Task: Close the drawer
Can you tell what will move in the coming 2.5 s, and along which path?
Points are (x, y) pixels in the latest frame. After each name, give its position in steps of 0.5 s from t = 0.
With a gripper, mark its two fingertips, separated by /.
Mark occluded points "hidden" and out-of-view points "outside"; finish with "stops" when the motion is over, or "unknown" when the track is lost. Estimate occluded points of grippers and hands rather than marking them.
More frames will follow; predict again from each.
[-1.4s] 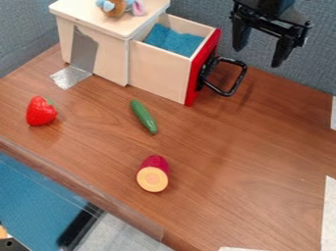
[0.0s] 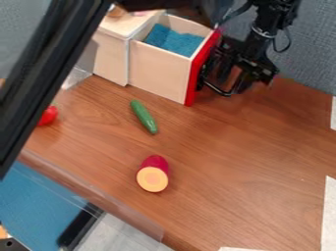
wooden drawer with red front: (174, 59) (169, 55) (158, 52) (138, 45) (125, 41) (118, 38)
black robot gripper: (220, 83)/(237, 93) (223, 80)/(233, 85) (213, 79)/(222, 83) (193, 74)/(201, 78) (180, 64)/(187, 68) (171, 56)/(178, 59)

